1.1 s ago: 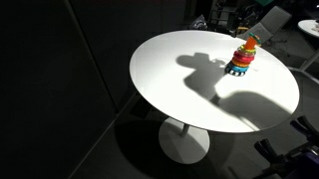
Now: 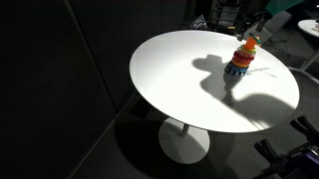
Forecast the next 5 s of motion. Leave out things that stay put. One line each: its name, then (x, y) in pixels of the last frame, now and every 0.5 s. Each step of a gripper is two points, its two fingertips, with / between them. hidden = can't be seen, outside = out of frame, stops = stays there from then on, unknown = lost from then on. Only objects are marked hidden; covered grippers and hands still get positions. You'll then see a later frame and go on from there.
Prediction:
green ring: (255, 38) (255, 38) (255, 38) (255, 38) (255, 38) (255, 38) (255, 38) (255, 39) (253, 42) (251, 45) (249, 49)
gripper: (258, 31)/(240, 40) (259, 32)/(241, 41) (259, 34)/(241, 42) (260, 34)/(242, 42) (260, 35)/(242, 43) (260, 35)/(242, 43) (259, 36)/(241, 44) (257, 35)/(239, 44) (252, 36)/(235, 44) (248, 36)/(232, 44) (246, 37)/(229, 45)

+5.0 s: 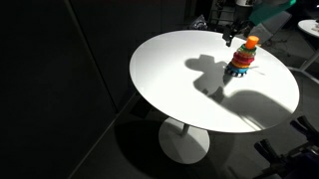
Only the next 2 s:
gripper: (246, 37)/(229, 45) (237, 43)/(222, 49) (249, 40)/(234, 47) (280, 23)/(264, 30) (317, 2)/(299, 11)

